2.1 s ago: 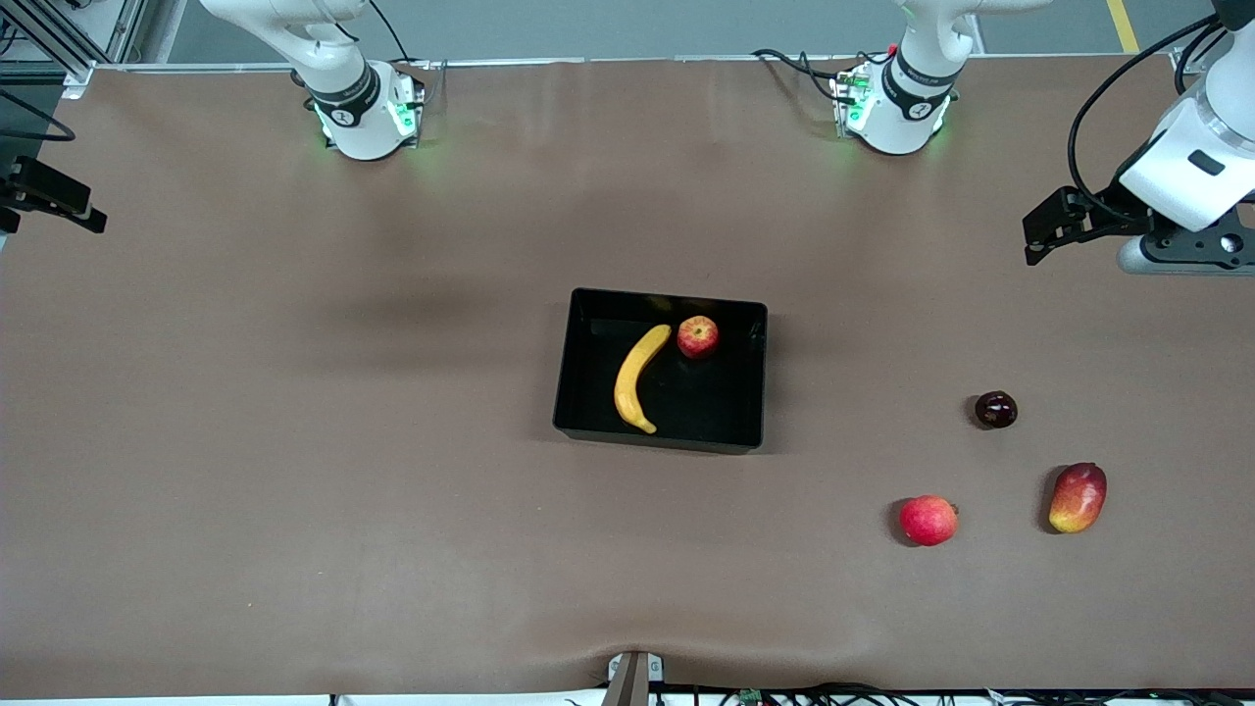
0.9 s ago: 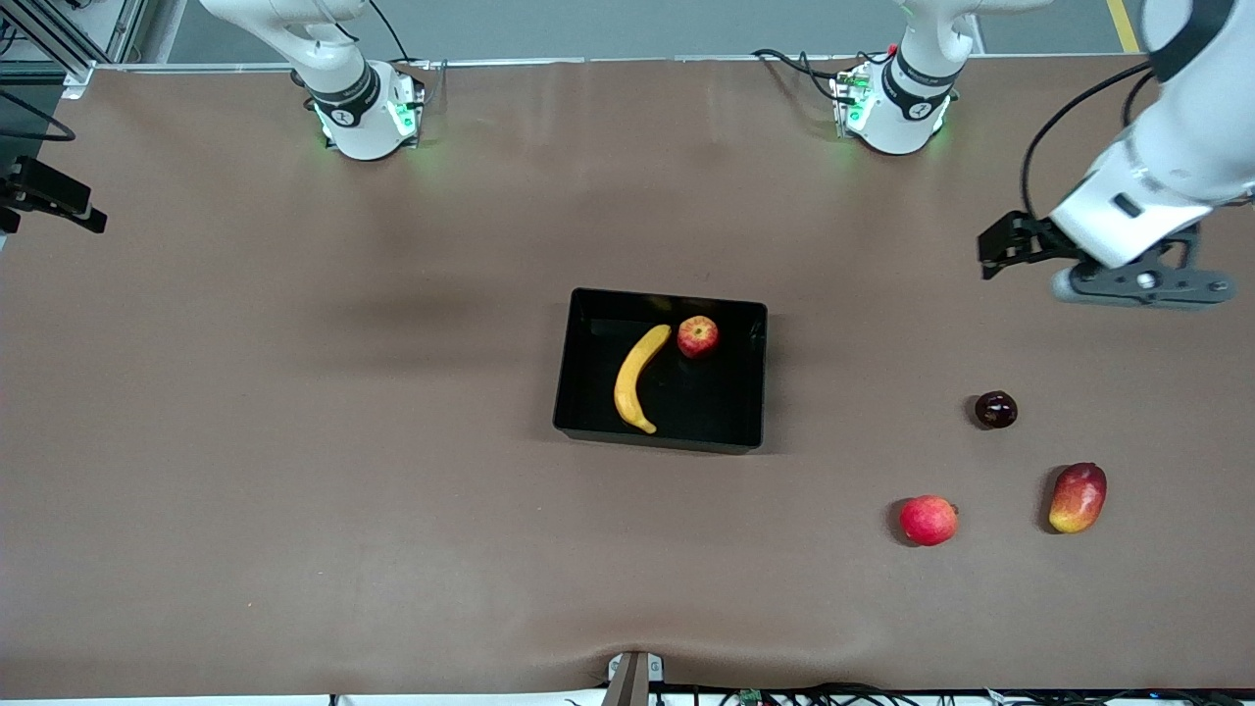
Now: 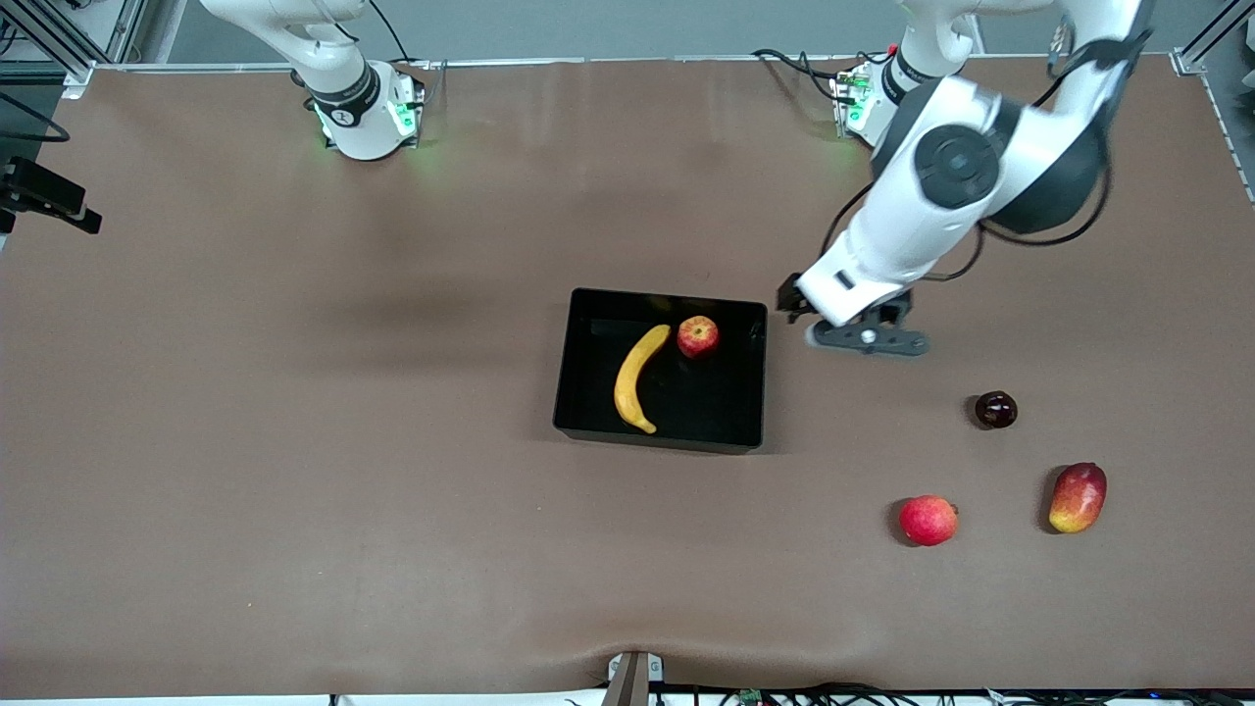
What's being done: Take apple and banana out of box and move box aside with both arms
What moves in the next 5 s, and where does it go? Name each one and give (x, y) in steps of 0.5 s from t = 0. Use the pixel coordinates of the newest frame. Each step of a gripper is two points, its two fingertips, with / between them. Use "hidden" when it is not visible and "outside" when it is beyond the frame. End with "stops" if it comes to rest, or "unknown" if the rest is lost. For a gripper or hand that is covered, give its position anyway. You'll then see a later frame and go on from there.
red-yellow apple: (698, 337) (698, 337) (698, 337) hidden hidden hidden hidden hidden (982, 455) (972, 440) (957, 445)
robot's left gripper: (793, 318)/(857, 326) (720, 335)/(778, 342) (671, 331)/(726, 337) (678, 329)/(730, 333) (673, 335)/(721, 336) (678, 341)/(714, 341) (707, 378)/(749, 376) (812, 436)/(860, 432) (953, 450)/(1000, 457) (951, 432)/(991, 443) (939, 437)/(977, 449)

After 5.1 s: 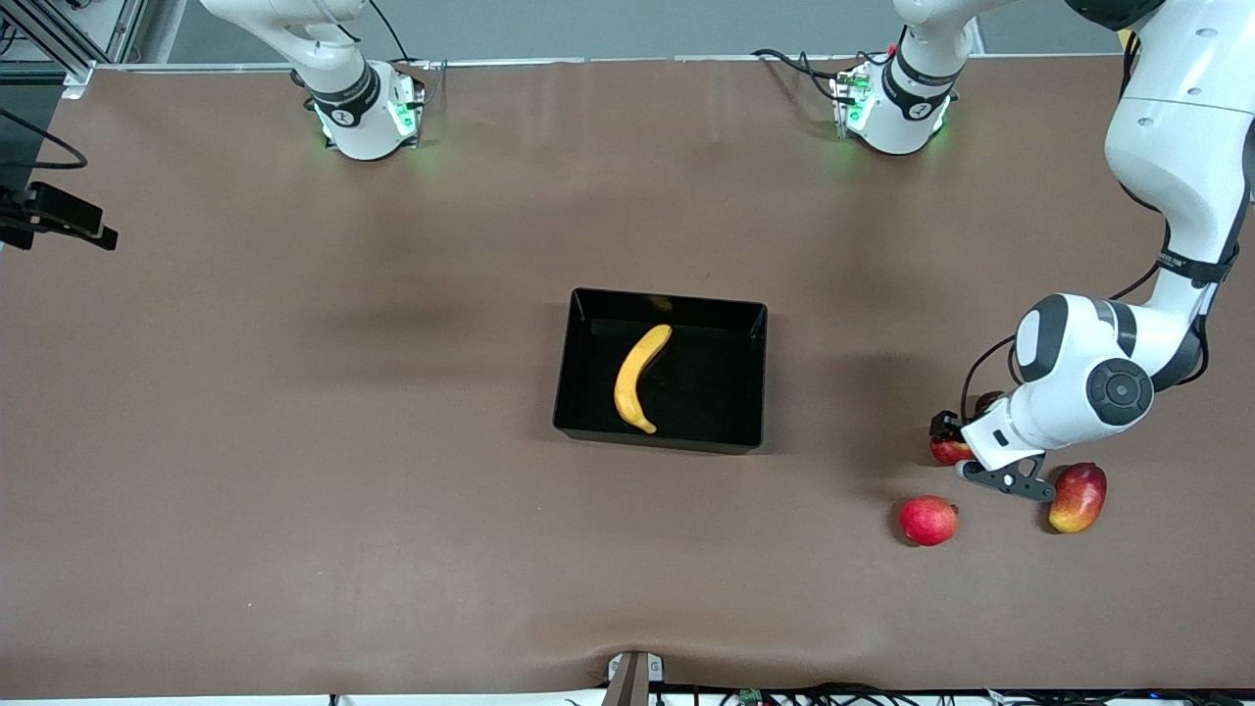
yellow banana: (635, 378) (635, 378) (635, 378) (635, 378) (635, 378) (635, 378) (635, 378) (635, 378) (635, 379) (638, 383) (663, 426)
black box: (661, 371) (661, 371) (661, 371) (661, 371) (661, 371) (661, 371) (661, 371) (661, 371) (661, 371) (661, 371) (663, 400)
robot's left gripper: (938, 438)/(976, 449) (938, 439)/(976, 449) (939, 443)/(993, 457) (884, 414)/(943, 421) (738, 363)/(796, 365) (650, 348)/(705, 346) (613, 360)/(665, 359) (603, 364)/(652, 365) (604, 368)/(641, 370) (615, 379)/(635, 380) (636, 420)/(656, 421)
robot's right gripper: (33, 241)/(112, 242) (34, 241)/(112, 242) (34, 241)/(112, 242) (34, 241)/(112, 242) (34, 241)/(112, 242) (34, 241)/(112, 242) (34, 242)/(112, 242) (39, 246)/(116, 246) (39, 246)/(116, 246) (52, 254)/(128, 254) (80, 263)/(152, 263)

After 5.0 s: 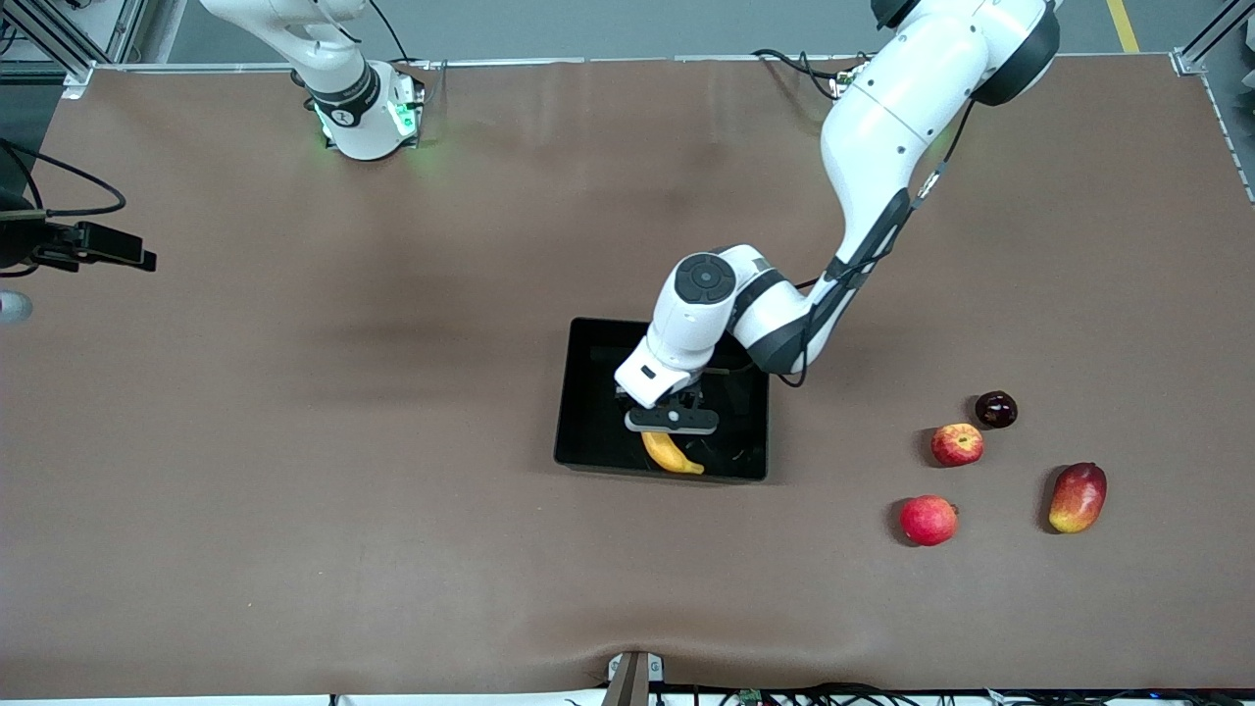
yellow banana: (663, 426) (758, 446) (852, 467) (921, 486) (967, 503) (1013, 520) (1004, 521) stops
black box: (663, 400) (664, 401) (664, 402) (665, 402) (665, 402) (665, 402) (612, 408) (513, 411) (371, 400) (310, 385) (295, 380)
robot's left gripper: (636, 420)/(656, 421) (668, 421)/(691, 420) (802, 435)/(827, 440) (927, 451)/(950, 462) (1002, 468)/(1022, 482) (1003, 491)/(1022, 506) (982, 492)/(1000, 506) (989, 491)/(1025, 518) (1006, 472)/(1062, 507) (1035, 433)/(1104, 456) (1066, 373)/(1147, 388)
robot's right gripper: (80, 263)/(152, 263) (187, 266)/(255, 266) (333, 324)/(395, 327) (471, 367)/(529, 370) (550, 381)/(602, 384) (565, 392)/(579, 393) (543, 394)/(547, 395) (409, 393)/(413, 394) (263, 396)/(266, 396) (200, 386)/(202, 386) (201, 379)/(204, 378)

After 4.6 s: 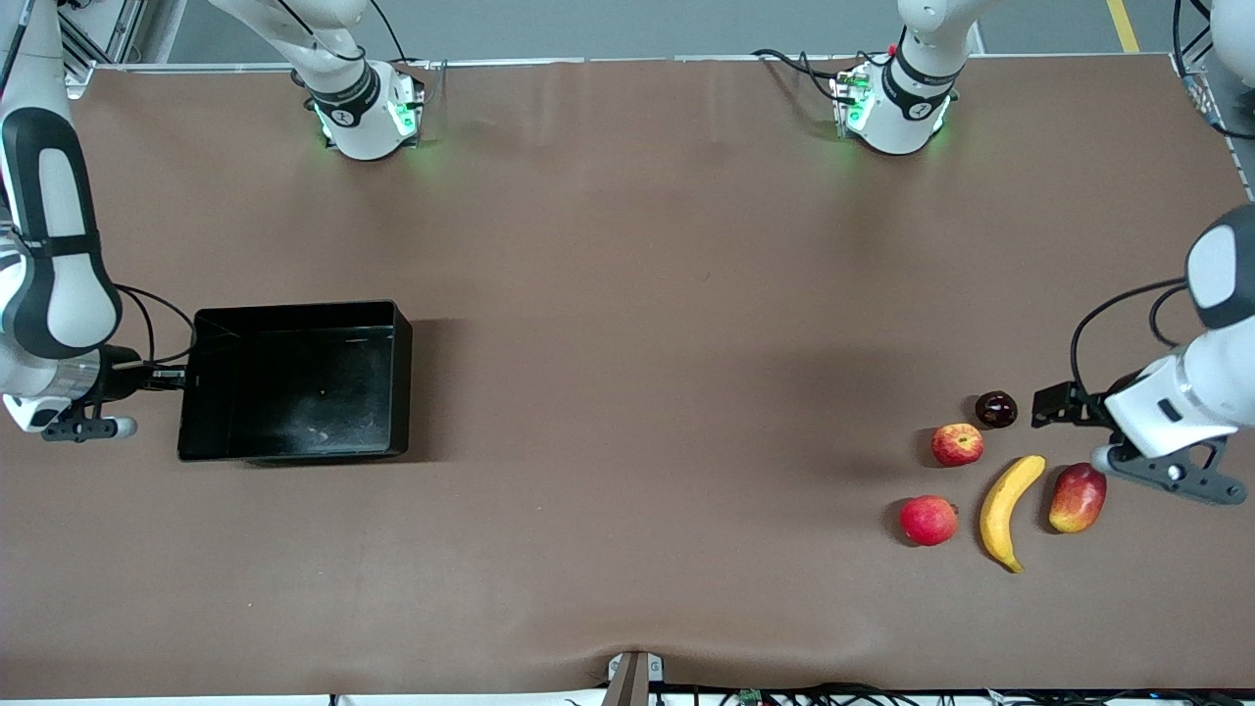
robot's left gripper: (1038, 421)/(1109, 442) (1087, 358)/(1174, 371) (1125, 342)/(1217, 350) (1134, 318)/(1230, 324) (1066, 290)/(1152, 296) (1046, 260)/(1132, 263) (1061, 262)/(1147, 263) (1067, 260)/(1154, 261) (1068, 259)/(1155, 258) stops
robot's right gripper: (200, 384)/(203, 384) (197, 374)/(205, 374) (137, 412)/(184, 403) (116, 439)/(185, 422) (100, 313)/(176, 298) (93, 210)/(175, 207) (58, 221)/(142, 216) (60, 231)/(142, 226) (54, 231)/(137, 227) stops

